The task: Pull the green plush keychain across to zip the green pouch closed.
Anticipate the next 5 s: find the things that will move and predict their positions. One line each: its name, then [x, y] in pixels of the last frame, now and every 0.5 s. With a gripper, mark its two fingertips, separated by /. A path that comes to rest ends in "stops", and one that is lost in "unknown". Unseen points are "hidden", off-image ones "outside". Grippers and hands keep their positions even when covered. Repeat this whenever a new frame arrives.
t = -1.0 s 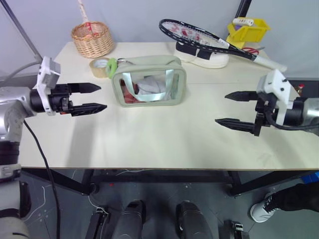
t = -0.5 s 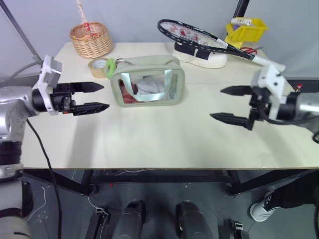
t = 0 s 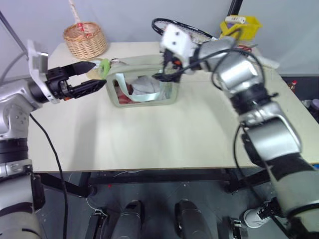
green zipper pouch: [143, 82] [143, 82] [144, 87] [154, 99] [155, 105] [156, 108] [157, 108] stops
green plush keychain: [104, 68] [104, 69] [104, 72] [111, 85] [114, 89] [114, 90] [116, 90] [115, 90] [116, 89] [141, 67] [153, 81]
left gripper: [96, 64]/[107, 81] [95, 68]/[106, 86] [96, 69]/[107, 86] [99, 71]/[109, 88] [103, 71]/[112, 88] [104, 71]/[113, 88] [107, 75]/[115, 92] [99, 80]/[110, 90] [113, 86]/[114, 89] [138, 61]/[139, 63] [120, 66]/[127, 76]
right gripper: [160, 52]/[152, 76] [151, 61]/[147, 74] [153, 71]/[151, 75] [164, 81]/[162, 87] [165, 95]/[162, 100] [169, 92]/[164, 115] [192, 93]/[188, 113] [194, 97]/[190, 104] stops

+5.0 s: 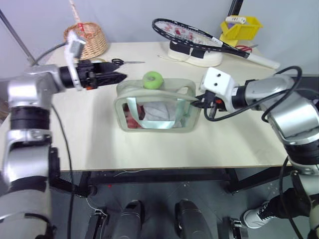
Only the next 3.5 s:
green zipper pouch: [157, 106] [160, 106] [160, 107] [161, 107] [162, 106] [163, 110] stops
green plush keychain: [153, 81] [155, 81] [152, 82] [153, 82] [192, 68] [222, 109] [210, 121] [203, 124]
left gripper: [120, 66]/[127, 76] [123, 99]/[124, 101] [124, 96]/[125, 98] [125, 97]/[126, 99] [125, 96]/[126, 98] [125, 96]/[126, 98] [124, 95]/[125, 97] [120, 97]/[123, 105]
right gripper: [194, 98]/[190, 104] [197, 97]/[192, 103] [185, 59]/[175, 89] [153, 79]/[149, 91] [192, 70]/[189, 74] [220, 110]/[218, 112] [208, 118]/[206, 121] [223, 92]/[214, 108]

